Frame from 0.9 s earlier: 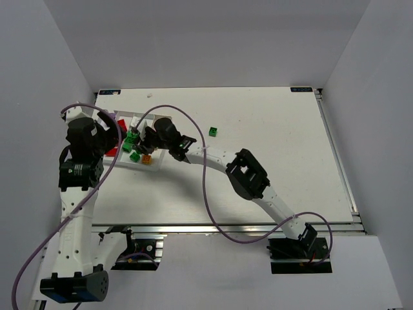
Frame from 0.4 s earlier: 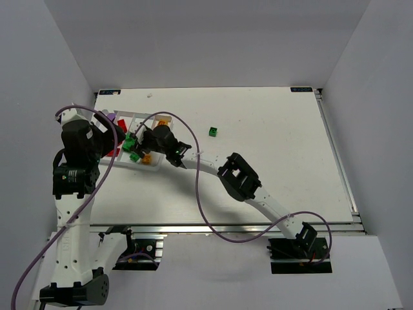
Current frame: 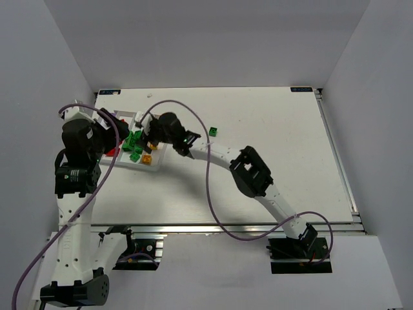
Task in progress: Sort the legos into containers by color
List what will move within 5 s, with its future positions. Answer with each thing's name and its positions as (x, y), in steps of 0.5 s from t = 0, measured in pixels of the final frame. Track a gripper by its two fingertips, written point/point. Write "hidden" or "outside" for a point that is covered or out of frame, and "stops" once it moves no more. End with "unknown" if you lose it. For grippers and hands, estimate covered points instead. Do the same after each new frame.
green lego brick: (213, 132) (213, 132) (213, 132) (213, 132) (213, 132) hidden (138, 148) (138, 148) (137, 150) hidden hidden
robot's left gripper: (107, 136)/(126, 123) (124, 135)/(140, 124) (126, 136)/(142, 125) (126, 137)/(142, 126) (126, 136)/(142, 125) (126, 134)/(141, 122) (124, 134)/(140, 122) (125, 135)/(141, 124) (125, 134)/(142, 124) (134, 137)/(149, 128) (150, 139)/(163, 131)
robot's right gripper: (136, 143)/(143, 126) (203, 115)/(212, 103) (211, 139)/(216, 126) (212, 138)/(215, 129) (205, 137)/(207, 132) (141, 134)/(143, 127) (133, 140)/(136, 134) (132, 140)/(137, 130) (134, 147)/(141, 131) (176, 107)/(188, 92) (251, 108)/(270, 100)

